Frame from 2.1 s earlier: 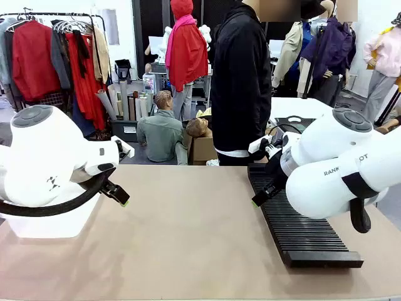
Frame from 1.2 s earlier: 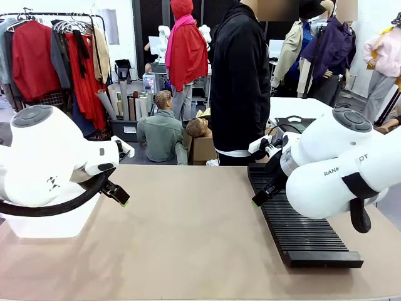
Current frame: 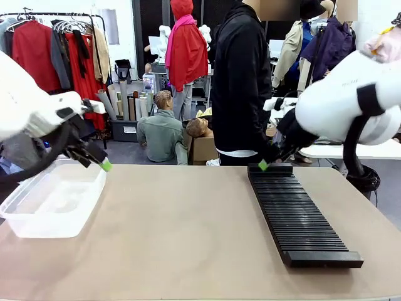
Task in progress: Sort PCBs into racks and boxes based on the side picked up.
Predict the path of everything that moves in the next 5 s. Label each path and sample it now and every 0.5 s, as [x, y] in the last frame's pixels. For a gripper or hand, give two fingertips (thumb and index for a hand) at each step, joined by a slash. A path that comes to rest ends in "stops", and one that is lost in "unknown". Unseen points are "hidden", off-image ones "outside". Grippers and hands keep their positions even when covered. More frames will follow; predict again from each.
green circuit board: hidden hidden [298, 123] [269, 127] [221, 133] [185, 140] [176, 143] [181, 139] [187, 134] [192, 140] [188, 142]
green circuit board: hidden hidden [288, 115] [271, 119] [242, 127] [217, 136] [210, 141] [212, 143] [212, 145] [209, 147] [206, 150]
black tray with handles: [307, 130] [307, 130] [299, 123] [271, 122] [234, 129] [203, 137] [194, 142] [197, 143] [197, 145] [192, 148] [189, 151]
hand on the left: outside outside [288, 126]/[284, 132] [254, 127]/[250, 133] [196, 130]/[192, 134] [177, 130]/[164, 136] [180, 133]/[165, 136] [182, 135]/[171, 133] [187, 127]/[177, 130] [192, 130]/[184, 132] [189, 132]/[181, 134]
hand on the right: outside [285, 117]/[290, 115] [283, 110]/[289, 109] [273, 111]/[281, 112] [260, 120]/[267, 123] [244, 133]/[250, 135] [238, 139]/[243, 141] [239, 138]/[245, 143] [240, 140]/[245, 144] [235, 142]/[241, 145] [232, 145]/[237, 148]
robot's left gripper: [111, 172]/[91, 166] [82, 147]/[68, 150] [53, 135]/[46, 141] [36, 128]/[34, 136] [32, 127]/[35, 138] [27, 126]/[33, 138] stops
robot's right gripper: [282, 161]/[262, 168] [297, 144]/[281, 142] [324, 140]/[311, 134] [342, 133]/[334, 123] [345, 132]/[341, 120] stops

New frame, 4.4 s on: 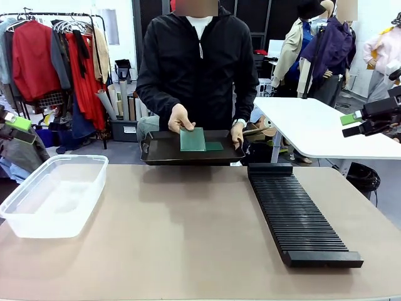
green circuit board: [192, 139] [189, 141] [186, 143] [185, 142] [184, 144] [184, 148] [185, 150] [185, 152] [185, 155] stops
green circuit board: [209, 146] [206, 149] [203, 152] [202, 150] [206, 150] [208, 151] stops
black tray with handles: [192, 147] [189, 151] [187, 154] [186, 153] [190, 152] [193, 152] stops
hand on the left: [192, 129]/[185, 132] [189, 131]/[182, 134] [186, 134]/[179, 136] [185, 132]/[179, 135] [186, 134]/[178, 137] [186, 137]/[178, 140] [187, 139]/[178, 141] [187, 142]/[179, 143] [187, 144]/[179, 146] stops
hand on the right: [236, 142]/[241, 145] [232, 144]/[238, 148] [229, 147]/[234, 150] [227, 145]/[233, 149] [232, 145]/[238, 148] [235, 146]/[241, 150] stops
robot's left gripper: [28, 126]/[33, 138] [28, 126]/[33, 138] [33, 126]/[38, 139] [71, 117]/[77, 133] [101, 117]/[107, 134] [131, 126]/[133, 142] [151, 133]/[150, 148] [168, 139]/[166, 153] [178, 143]/[176, 158] [181, 145]/[180, 160] [184, 148]/[182, 160]

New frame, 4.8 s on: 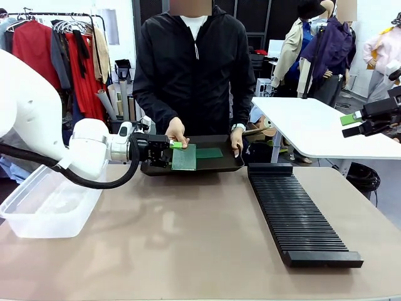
green circuit board: [184, 157] [184, 156] [184, 155] [184, 154] [184, 154] [184, 154] [183, 153] [175, 151] [154, 149] [121, 156] [89, 162]
hand on the left: [185, 147]/[179, 148] [185, 146]/[178, 147] [185, 144]/[178, 145] [185, 142]/[177, 144] [185, 143]/[177, 144] [185, 137]/[176, 142] [172, 139]/[164, 148] [148, 150]/[142, 161] [150, 137]/[142, 147] [149, 140]/[142, 149] [149, 144]/[143, 152]
robot's left gripper: [183, 147]/[181, 161] [185, 150]/[184, 159] [186, 154]/[186, 156] [186, 154]/[186, 155] [186, 155]/[186, 155] [186, 155]/[186, 155] [186, 155]/[186, 155] [178, 151]/[178, 152] [157, 149]/[157, 150] [120, 148]/[120, 149] [82, 161]/[81, 162]

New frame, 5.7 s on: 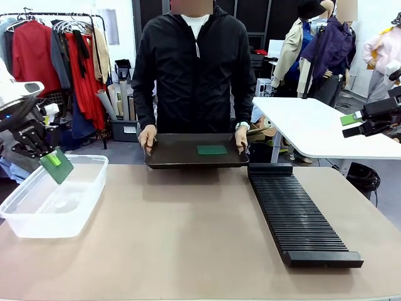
green circuit board: [57, 166] [61, 166] [65, 175] [73, 182] [76, 188] [78, 191] [77, 194] [75, 201] stops
green circuit board: [212, 150] [212, 150] [212, 150] [213, 150] [213, 150] [213, 151] [213, 152] [212, 147] [218, 148] [220, 149] [222, 150]
hand on the right: [239, 146]/[246, 149] [240, 147]/[246, 150] [239, 146]/[246, 149] [241, 146]/[247, 149] [228, 143]/[239, 148] [205, 142]/[227, 149] [199, 146]/[228, 153] [205, 145]/[225, 148] [214, 143]/[220, 145] [218, 144]/[223, 145] [219, 144]/[224, 145]
robot's left gripper: [57, 165]/[55, 166] [60, 165]/[59, 165] [65, 174]/[63, 175] [73, 183]/[72, 183] [76, 190]/[75, 191] [79, 193]/[78, 194] [83, 191]/[74, 195] [82, 180]/[61, 189] [82, 174]/[55, 184] stops

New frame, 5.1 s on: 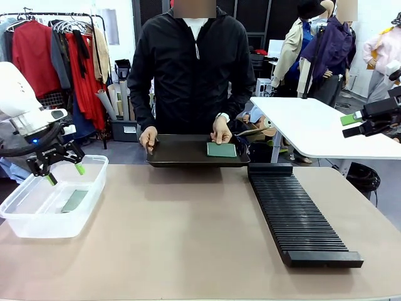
green circuit board: [222, 150] [219, 148] [211, 140] [202, 130] [198, 128] [194, 135] [190, 137] [191, 138] [191, 138] [191, 137] [195, 137]
black tray with handles: [198, 150] [198, 150] [198, 150] [197, 149] [193, 149] [190, 150] [190, 150] [189, 150] [189, 150] [190, 149] [192, 149]
hand on the left: [151, 145]/[148, 153] [151, 146]/[148, 154] [152, 145]/[149, 153] [150, 145]/[147, 152] [147, 145]/[144, 151] [145, 146]/[141, 153] [144, 146]/[140, 153] [142, 147]/[139, 153] [142, 146]/[139, 153] [144, 144]/[140, 151] [147, 144]/[143, 152]
hand on the right: [219, 144]/[224, 145] [217, 142]/[222, 143] [210, 133]/[215, 136] [201, 124]/[205, 128] [195, 122]/[200, 126] [191, 128]/[197, 131] [188, 131]/[194, 134] [189, 131]/[195, 134] [189, 132]/[195, 135] [189, 130]/[195, 133] [193, 130]/[199, 133]
robot's left gripper: [82, 174]/[56, 184] [90, 156]/[68, 168] [96, 138]/[85, 151] [86, 124]/[86, 140] [82, 112]/[88, 134] stops
robot's right gripper: [343, 135]/[341, 122] [343, 135]/[341, 122] [343, 135]/[341, 122] [343, 135]/[341, 122] [343, 135]/[341, 122] [343, 135]/[341, 122] [343, 135]/[341, 122] [343, 135]/[341, 122] [323, 138]/[321, 123] [301, 142]/[299, 125] [278, 144]/[273, 125]

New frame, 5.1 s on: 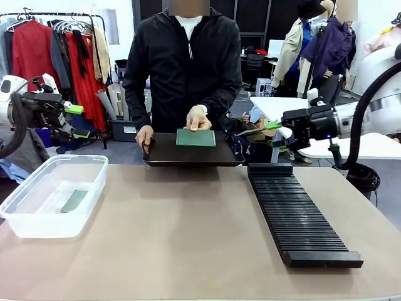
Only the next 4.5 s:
robot's right gripper: [274, 145]/[269, 126] [257, 145]/[254, 126] [241, 145]/[239, 125] [231, 146]/[230, 128] [222, 143]/[222, 125] [214, 142]/[214, 124] [210, 141]/[211, 122] [208, 140]/[208, 123] [205, 136]/[205, 128] [204, 133]/[204, 133]

